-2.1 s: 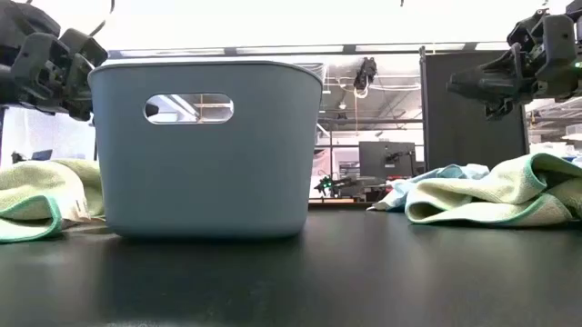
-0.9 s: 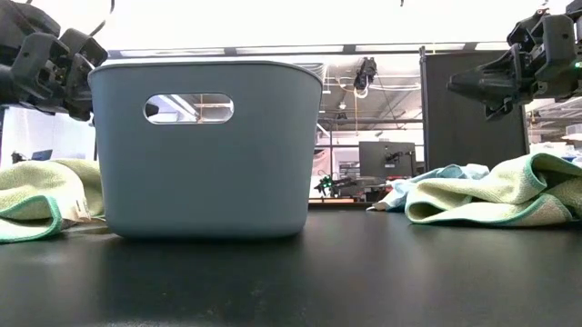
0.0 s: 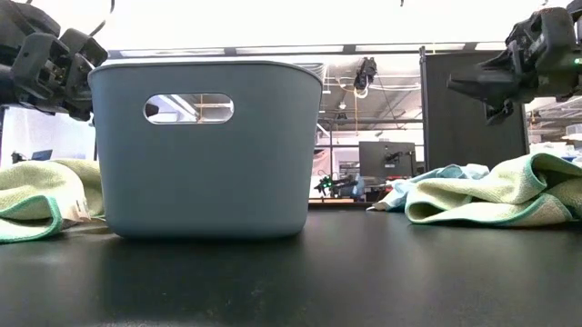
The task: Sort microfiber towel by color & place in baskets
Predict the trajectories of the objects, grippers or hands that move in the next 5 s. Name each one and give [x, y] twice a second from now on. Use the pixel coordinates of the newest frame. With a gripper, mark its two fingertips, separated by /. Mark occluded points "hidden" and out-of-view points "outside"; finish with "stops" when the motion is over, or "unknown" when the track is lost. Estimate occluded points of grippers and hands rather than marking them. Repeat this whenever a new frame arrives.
light green towel with teal trim: [505, 193] [505, 193] [505, 193] [505, 193] [497, 180] [489, 167] [441, 112] [375, 41] hidden hidden hidden
left gripper: [158, 111]/[158, 108] [158, 111]/[158, 108] [158, 111]/[158, 108] [158, 112]/[158, 109] [160, 107]/[160, 104] [161, 103]/[161, 99] [158, 83]/[157, 80] [151, 50]/[149, 49] [150, 37]/[148, 36] [156, 37]/[141, 19] [158, 42]/[135, 6]
right gripper: [449, 78]/[447, 86] [432, 76]/[433, 84] [421, 129]/[429, 135] [435, 130]/[472, 135] [436, 125]/[463, 129] [437, 121]/[453, 123] [438, 118]/[447, 120] outside outside outside outside

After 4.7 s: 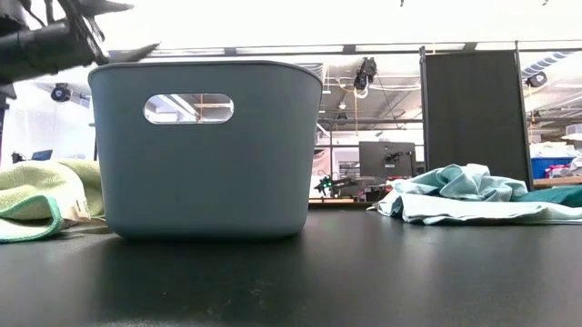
light blue towel: [477, 207] [477, 207] [477, 207] [477, 207] [477, 207] [477, 207] [477, 207] [477, 207] [477, 210] [475, 206] [456, 197]
left gripper: [161, 43]/[135, 6] [156, 42]/[135, 6] [148, 55]/[148, 32] [155, 41]/[140, 5] [144, 20]/[129, 2] [137, 8]/[123, 0] outside outside outside outside outside
right gripper: outside outside outside outside outside outside [490, 52]/[512, 63] [401, 171]/[437, 165] [406, 204]/[432, 200] [419, 192]/[432, 189] [430, 130]/[440, 133]

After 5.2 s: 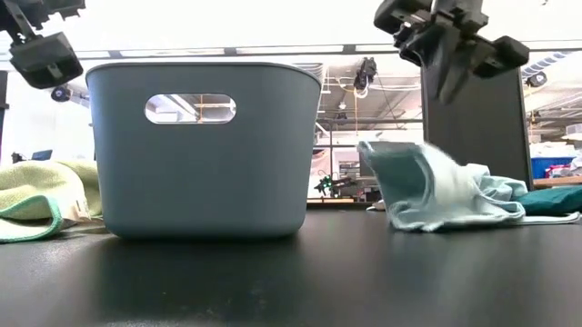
light blue towel: [446, 193] [457, 208] [461, 211] [473, 199] [481, 135] [522, 46] [531, 47] [547, 49] hidden hidden hidden
left gripper: outside [113, 47]/[105, 0] [121, 53]/[112, 3] [126, 51]/[117, 2] outside outside outside outside outside outside outside
right gripper: [434, 98]/[445, 104] [488, 181]/[518, 178] [507, 208]/[533, 205] [525, 216]/[537, 213] outside outside outside outside outside outside outside

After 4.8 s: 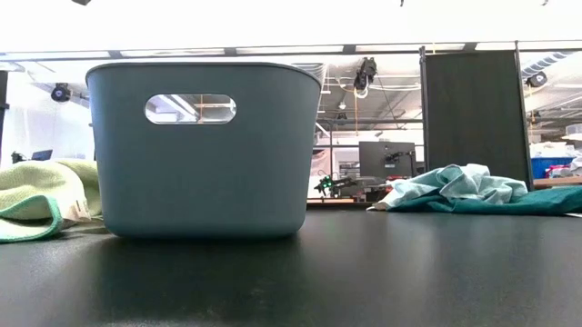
right gripper: outside outside outside outside outside outside outside outside [413, 70]/[444, 74] [418, 103]/[444, 106] [422, 151]/[442, 153]

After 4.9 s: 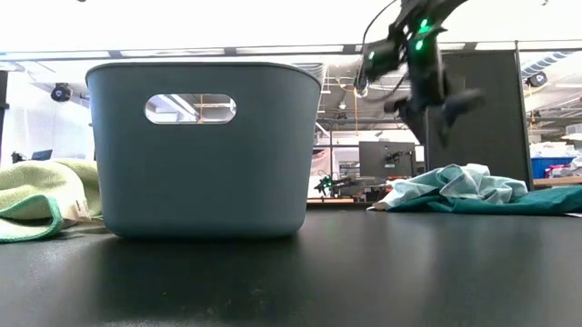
light blue towel: [454, 186] [454, 187] [454, 187] [444, 175] [405, 110] [427, 30] hidden hidden hidden hidden hidden
left gripper: outside outside [104, 11]/[98, 0] [99, 18]/[96, 0] [104, 26]/[101, 1] [109, 11]/[105, 0] [114, 9]/[108, 0] [122, 9]/[115, 0] [126, 9]/[118, 0] stops
right gripper: [424, 146]/[445, 148] [414, 172]/[430, 174] [404, 197]/[415, 200] [399, 145]/[403, 146] outside outside outside outside outside outside outside

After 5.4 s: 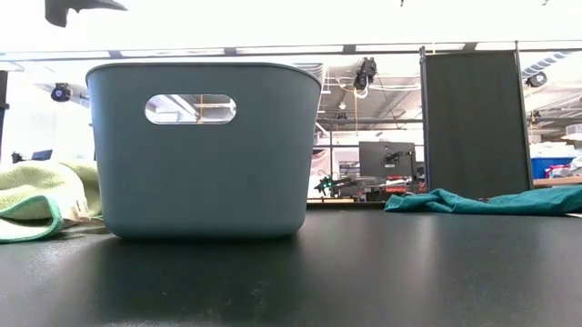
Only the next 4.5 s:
light green towel with teal trim: [49, 198] [49, 198] [49, 198] [49, 198] [49, 198] [49, 198] [49, 199] [51, 206] [64, 179] [183, 74]
left gripper: [128, 10]/[120, 0] [127, 10]/[120, 0] [127, 6]/[120, 0] [128, 4]/[121, 0] [128, 9]/[120, 0] [105, 47]/[107, 22] [56, 129]/[80, 122] [61, 197]/[83, 191] [79, 152]/[86, 150] outside

